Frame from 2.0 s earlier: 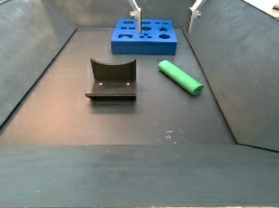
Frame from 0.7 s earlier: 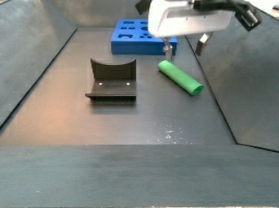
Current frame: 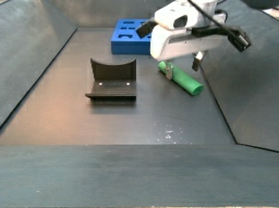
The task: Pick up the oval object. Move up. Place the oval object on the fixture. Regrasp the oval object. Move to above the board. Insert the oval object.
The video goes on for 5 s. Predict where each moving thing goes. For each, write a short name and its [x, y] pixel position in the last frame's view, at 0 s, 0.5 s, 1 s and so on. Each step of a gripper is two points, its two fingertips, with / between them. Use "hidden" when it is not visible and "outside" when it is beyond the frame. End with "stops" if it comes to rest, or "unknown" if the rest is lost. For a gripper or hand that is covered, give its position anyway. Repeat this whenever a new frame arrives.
green oval peg: [180, 78] [184, 77] [183, 76] [181, 76] [181, 72] [183, 60] [186, 47] [188, 33] [183, 26] [173, 25] [154, 30]
gripper: [170, 77]/[193, 70] [174, 81]/[188, 77] [176, 80]/[185, 77] [174, 79]/[184, 76] [173, 76]/[183, 73] [176, 64]/[187, 61] [178, 51]/[189, 48] [182, 31]/[194, 29] [181, 22]/[194, 21] [162, 29]/[178, 29] [145, 34]/[160, 34]

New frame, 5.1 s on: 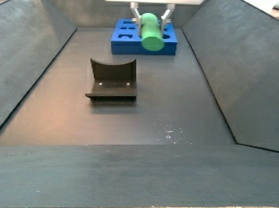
green oval peg: [151, 31] [132, 22] [121, 20] [113, 18] [112, 31] [112, 47] [113, 63] [112, 66] stops
gripper: [141, 35]/[156, 35] [124, 25]/[140, 26] [113, 21]/[130, 22] [104, 19]/[121, 19] [105, 28]/[122, 28] [106, 53]/[121, 52] [106, 67]/[119, 67] [96, 65]/[127, 65] [91, 44]/[125, 44] [97, 32]/[133, 31] [116, 32]/[152, 31]

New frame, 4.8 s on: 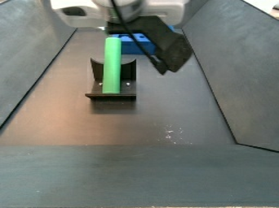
gripper: [108, 32]/[144, 31] [127, 32]/[162, 32] [142, 43]/[171, 47] [144, 44]/[170, 50] [146, 47]/[167, 50] [148, 50]/[162, 48] [152, 52]/[157, 42] [157, 54]/[156, 41] [157, 54]/[158, 41] [149, 53]/[152, 40] [135, 53]/[135, 40]

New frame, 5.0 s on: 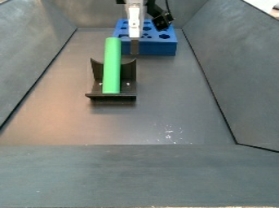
green oval peg: [112, 66] [112, 66] [111, 64] [112, 45] [114, 22] [115, 4] [141, 0] hidden hidden hidden hidden
gripper: [135, 53]/[135, 40] [125, 53]/[122, 40] [117, 52]/[114, 44] [120, 34]/[118, 27] [123, 10]/outside outside outside outside outside outside outside

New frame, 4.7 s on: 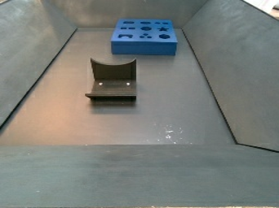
green oval peg: hidden hidden hidden [153, 0] [153, 0] [153, 0] [153, 0] [152, 0] [152, 0] [150, 2] [147, 3]

